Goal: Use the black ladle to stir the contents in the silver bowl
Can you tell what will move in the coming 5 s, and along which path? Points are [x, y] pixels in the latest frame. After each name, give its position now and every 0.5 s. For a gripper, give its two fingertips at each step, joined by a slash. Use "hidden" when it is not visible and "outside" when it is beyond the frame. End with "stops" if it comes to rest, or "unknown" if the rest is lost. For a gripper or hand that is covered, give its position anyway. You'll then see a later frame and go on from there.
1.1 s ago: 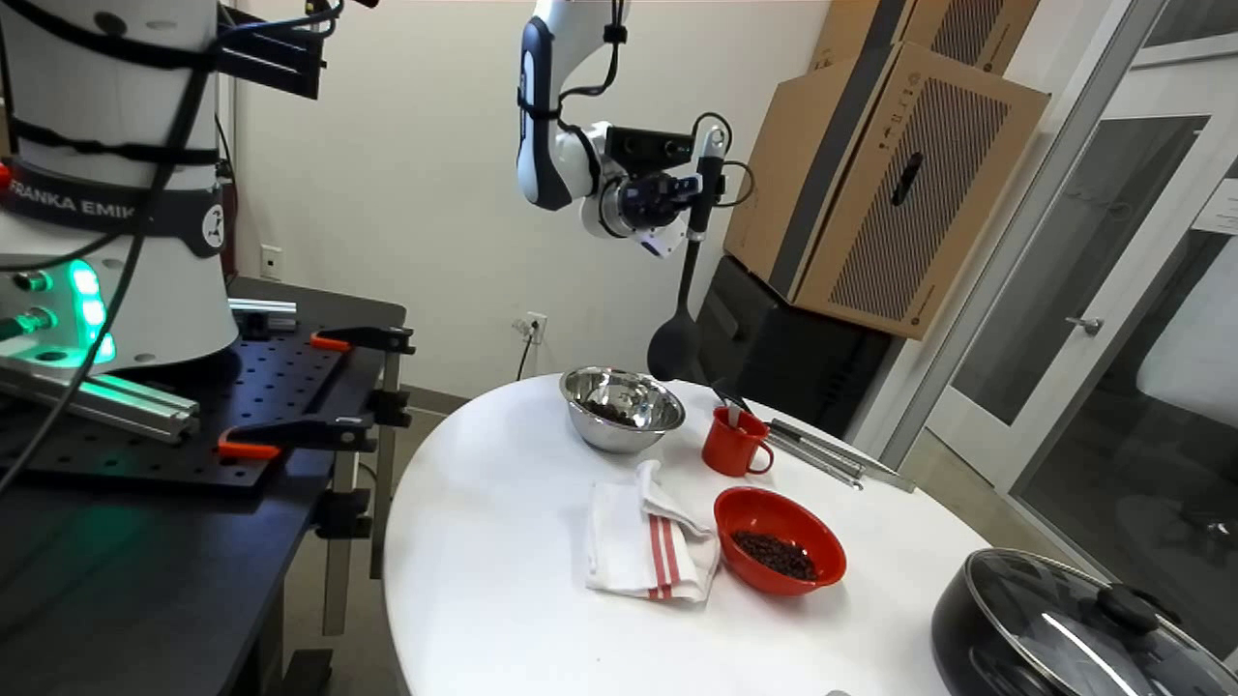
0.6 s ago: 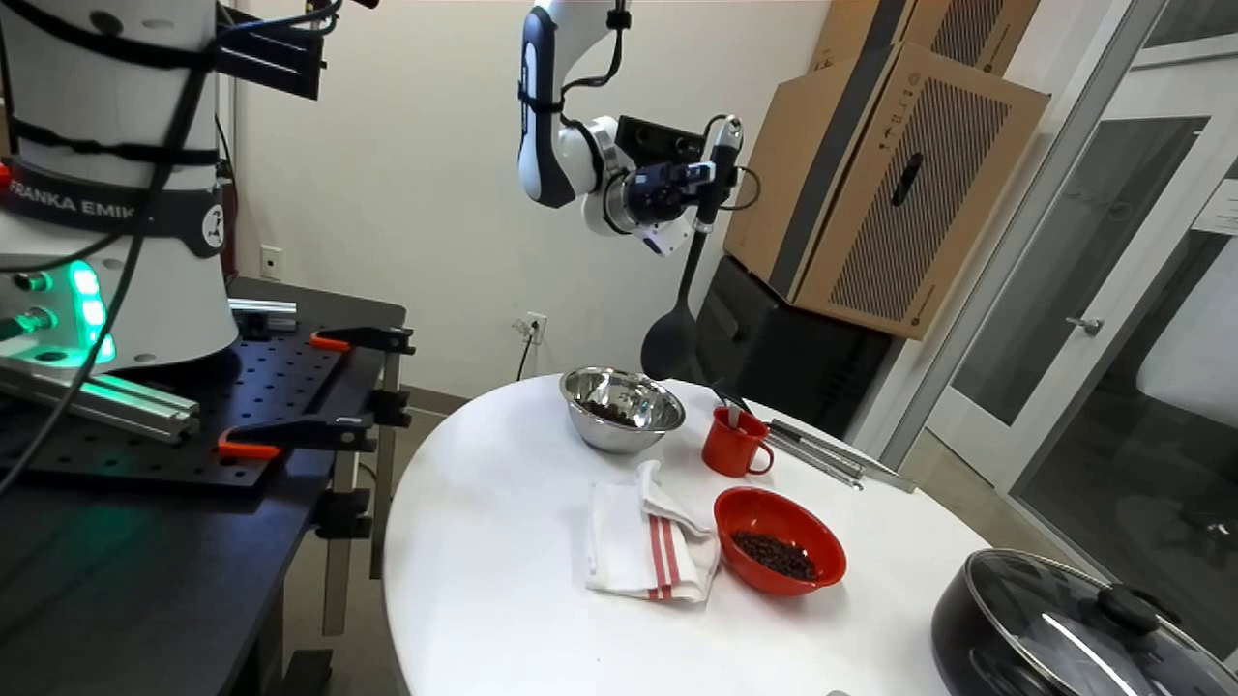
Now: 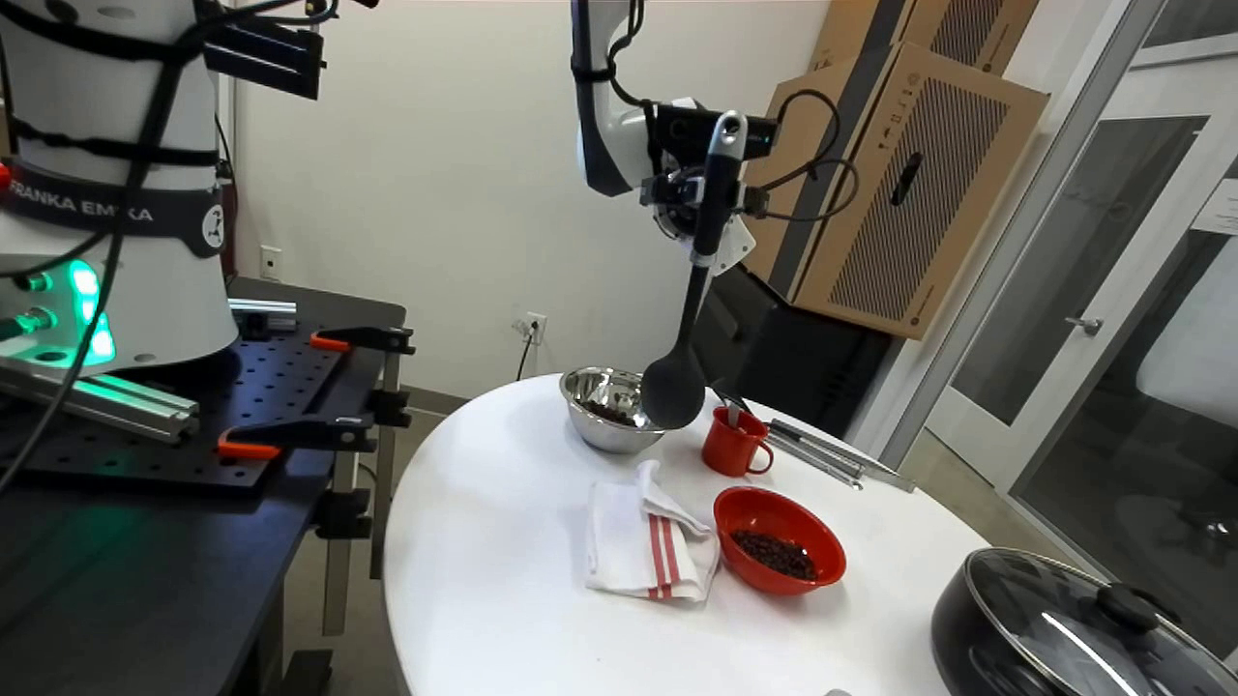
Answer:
black ladle: [696, 280] [646, 288] [625, 296] [618, 318] [634, 389] [652, 461] [680, 537] [705, 580] [723, 587] [715, 592] [709, 601]
gripper: [744, 195]/[708, 191] [654, 208]/[614, 208] [631, 219]/[591, 217] [594, 245]/[561, 243] [533, 312]/[518, 308] [547, 404]/[545, 399] [554, 482]/[558, 478] [562, 560]/[565, 555] [609, 565]/[606, 562] [576, 577]/[575, 571] [592, 583]/[592, 576]

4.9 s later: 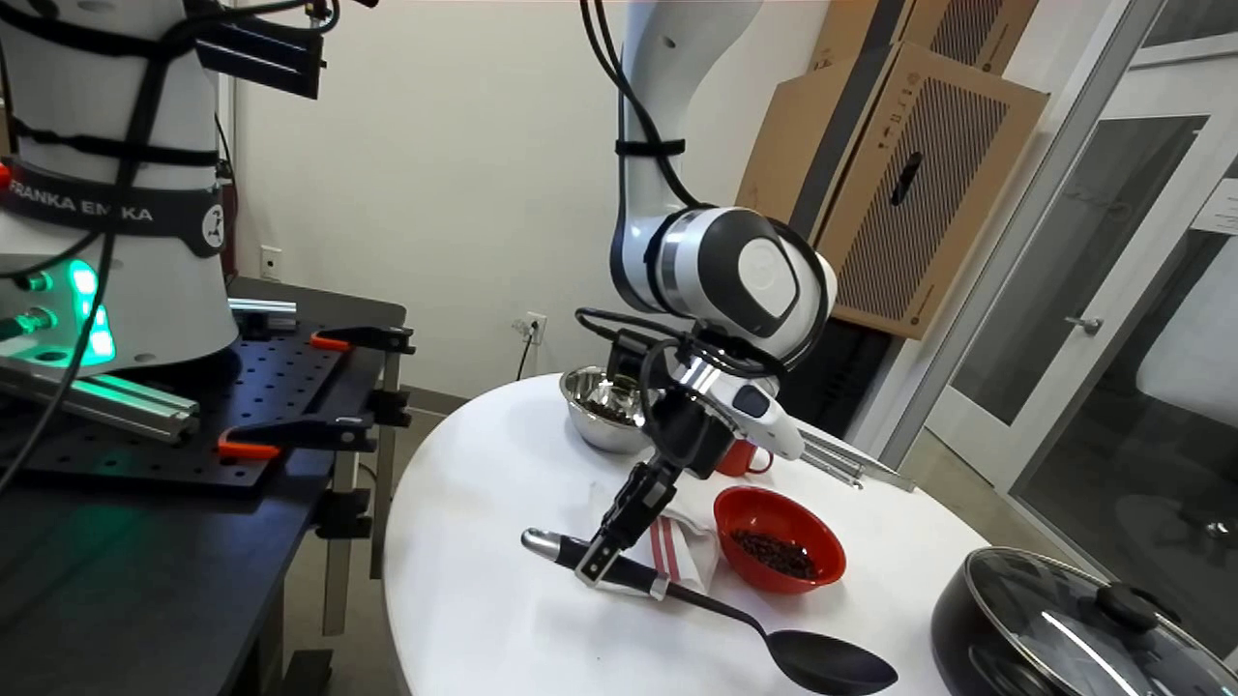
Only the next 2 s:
black ladle: [708, 605] [708, 590] [687, 594] [689, 628] [689, 624]
gripper: [585, 584]/[585, 576] [596, 575]/[595, 567] [581, 574]/[580, 565] [584, 575]/[584, 554] [585, 546]/[582, 519]

